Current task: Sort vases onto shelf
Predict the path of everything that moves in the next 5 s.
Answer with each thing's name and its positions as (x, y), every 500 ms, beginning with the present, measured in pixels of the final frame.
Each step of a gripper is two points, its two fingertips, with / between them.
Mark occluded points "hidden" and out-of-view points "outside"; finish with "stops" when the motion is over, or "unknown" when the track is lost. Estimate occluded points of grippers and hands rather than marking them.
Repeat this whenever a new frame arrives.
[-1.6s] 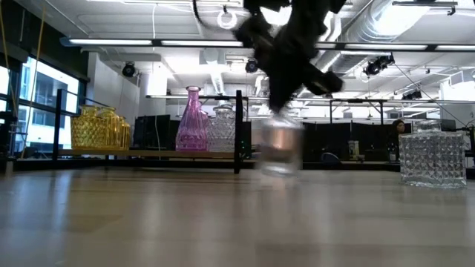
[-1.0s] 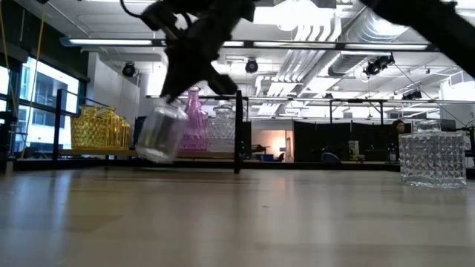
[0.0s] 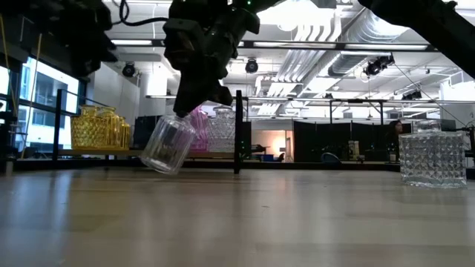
clear ribbed glass vase: (169, 144) (174, 145) (177, 146) (178, 146) (180, 147) stops
robot's left gripper: (116, 61)/(115, 51) (134, 81)/(133, 76) (130, 136)/(131, 134) (145, 151)/(146, 150) (153, 161)/(154, 159) (153, 161)/(153, 159) (138, 142)/(139, 141) (167, 77)/(166, 75) (173, 89)/(170, 84) (180, 95)/(166, 81) (182, 113)/(166, 104)
robot's right gripper: (178, 112)/(178, 112) (183, 115)/(183, 115) (186, 116)/(186, 116) (186, 116)/(186, 116) (183, 113)/(183, 113) (178, 107)/(182, 114) (161, 72)/(166, 80) (198, 57)/(204, 61) (236, 65)/(241, 66) (245, 65)/(250, 66) (252, 70)/(257, 70)

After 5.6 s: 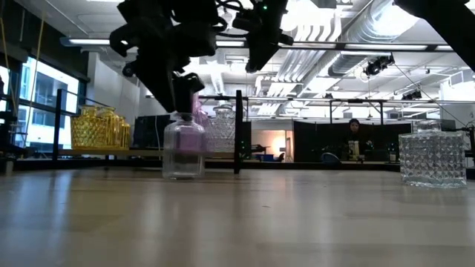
clear ribbed glass vase: (184, 147) (176, 147) (161, 144) (141, 134) (136, 127) (140, 127) (144, 128) (149, 130) (151, 131) stops
robot's left gripper: (180, 133)/(164, 125) (175, 135)/(163, 130) (155, 133)/(154, 132) (136, 111)/(135, 111) (134, 107)/(134, 107) (146, 105)/(146, 105) (158, 102)/(159, 102) (151, 114)/(151, 114) (152, 115)/(152, 115) (151, 119)/(151, 119) (152, 120)/(153, 119)
robot's right gripper: (252, 70)/(257, 70) (252, 69)/(256, 70) (253, 69)/(257, 70) (259, 71)/(264, 71) (264, 72)/(268, 72) (261, 71)/(266, 72) stops

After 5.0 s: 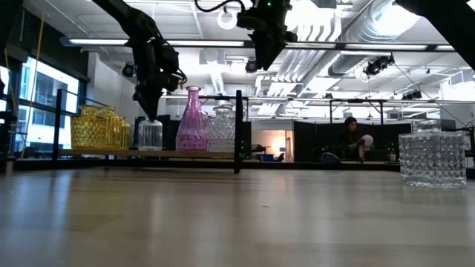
clear square cut-glass vase: (433, 154) (433, 154) (433, 154) (433, 154) (433, 154) (433, 154) (433, 154) (428, 154) (427, 154) (419, 155) (363, 151)
robot's left gripper: (152, 120)/(153, 119) (150, 114)/(153, 113) (156, 69)/(159, 64) (139, 9)/outside (131, 6)/outside (127, 9)/(128, 1) (128, 9)/(128, 1) (128, 9)/(128, 1) (126, 10)/(126, 2) (121, 6)/outside (121, 1)/outside
robot's right gripper: (259, 70)/(264, 70) (259, 70)/(264, 70) (259, 69)/(263, 70) (274, 88)/(279, 88) (345, 88)/(352, 86) (422, 94)/(430, 95) (419, 121)/(426, 122) (399, 115)/(407, 116) (412, 116)/(419, 116) (417, 134)/(426, 135) (352, 128)/(354, 130)

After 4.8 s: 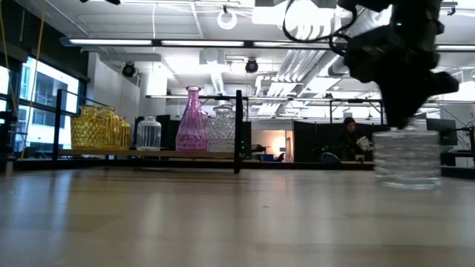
clear square cut-glass vase: (407, 155) (298, 144) (195, 135) (149, 136) (146, 137) (154, 139) (157, 144) (158, 149) stops
robot's left gripper: (120, 4)/outside (121, 0)/outside (102, 42)/(101, 32) (99, 97)/(98, 88) (117, 114)/(116, 104) (124, 138)/(125, 128) (131, 151)/(133, 143) (131, 141)/(132, 131) (138, 106)/(132, 96) (162, 88)/(155, 81) (160, 108)/(152, 97)
robot's right gripper: (391, 131)/(399, 134) (282, 137)/(282, 137) (195, 107)/(195, 107) (151, 106)/(151, 106) (153, 107)/(153, 107) (160, 108)/(160, 108) (159, 106)/(159, 107) (159, 108)/(162, 111) (164, 97)/(166, 100) (193, 65)/(196, 67) (226, 66)/(228, 66)

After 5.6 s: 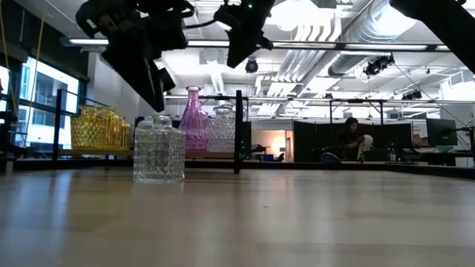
clear square cut-glass vase: (159, 150) (148, 150) (138, 150) (126, 148) (110, 133) (119, 127) (131, 126) (134, 131) stops
robot's left gripper: (160, 111)/(151, 101) (151, 130)/(142, 122) (133, 139)/(127, 136) (114, 134)/(113, 134) (104, 110)/(103, 110) (140, 94)/(141, 94) (134, 109)/(134, 109) (139, 114)/(140, 114) (140, 114)/(142, 114) (139, 102)/(142, 102) (155, 65)/(157, 63)
robot's right gripper: (229, 67)/(231, 68) (225, 63)/(227, 64) (223, 54)/(226, 56) (245, 12)/(248, 14) (255, 13)/(258, 14) (256, 12)/(258, 14) (259, 14)/(262, 15) (263, 16)/(265, 17) stops

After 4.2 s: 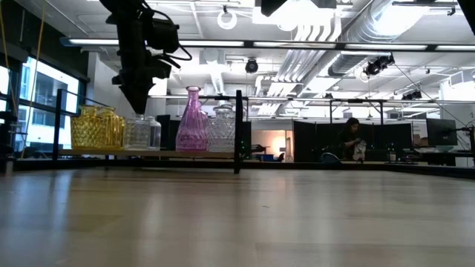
robot's left gripper: (139, 114)/(141, 114) (139, 85)/(142, 83) (145, 83)/(146, 82) (127, 108)/(127, 108) (129, 117)/(129, 117) (128, 120)/(128, 120) (127, 118)/(127, 118) (130, 117)/(130, 117) (136, 118)/(136, 118) (137, 120)/(137, 120) (141, 89)/(141, 89)

